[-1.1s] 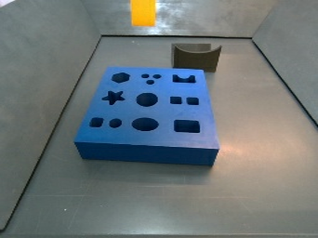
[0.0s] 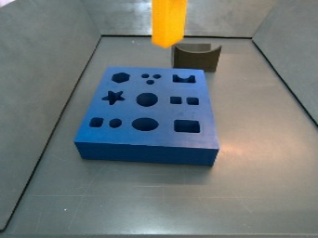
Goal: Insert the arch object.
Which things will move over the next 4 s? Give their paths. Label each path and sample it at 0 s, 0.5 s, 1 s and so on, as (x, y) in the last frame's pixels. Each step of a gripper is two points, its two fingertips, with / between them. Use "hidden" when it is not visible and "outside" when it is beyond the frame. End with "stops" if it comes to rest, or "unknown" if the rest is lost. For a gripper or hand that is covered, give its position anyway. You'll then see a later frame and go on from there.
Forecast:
yellow-orange arch block: (169, 16) (172, 26) (176, 36) (180, 46) (187, 54) (188, 56) (190, 56) (188, 61) (186, 66)
robot gripper: outside outside outside (182, 42)/(181, 36) (188, 51)/(187, 45) (189, 53)/(189, 47) (191, 54)/(190, 48) (189, 59)/(188, 53) (186, 64)/(186, 58)

